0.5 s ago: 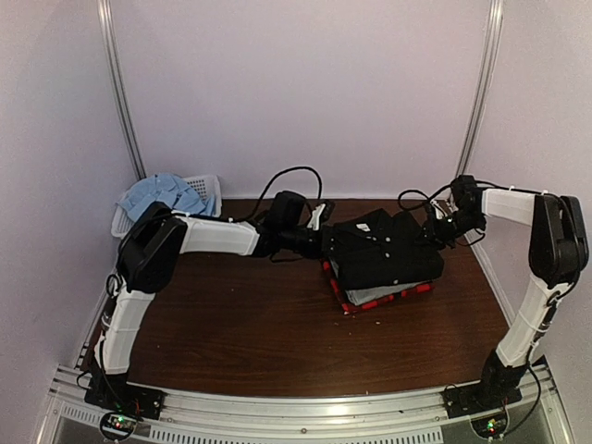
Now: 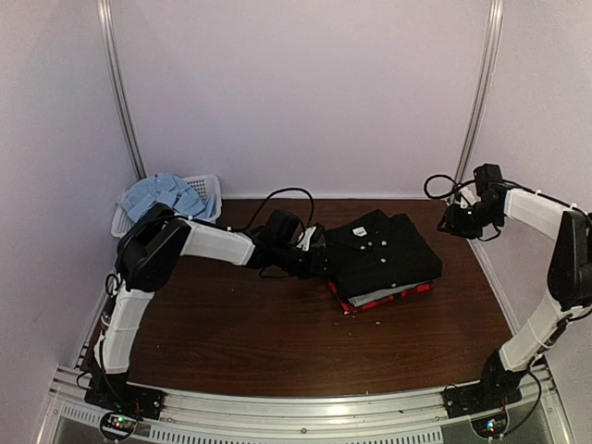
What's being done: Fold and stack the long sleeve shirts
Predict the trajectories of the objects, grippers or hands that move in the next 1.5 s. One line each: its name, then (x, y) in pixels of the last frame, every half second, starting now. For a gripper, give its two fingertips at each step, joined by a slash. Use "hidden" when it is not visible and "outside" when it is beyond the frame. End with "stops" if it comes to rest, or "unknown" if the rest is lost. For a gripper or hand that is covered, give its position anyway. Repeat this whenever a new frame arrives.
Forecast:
left gripper: (336, 272)/(338, 262) (310, 242)/(312, 235) (251, 226)/(255, 217) (195, 219)/(201, 207)
right gripper: (438, 227)/(441, 229) (423, 227)/(431, 237) (427, 217)/(437, 234) (440, 207)/(450, 228)

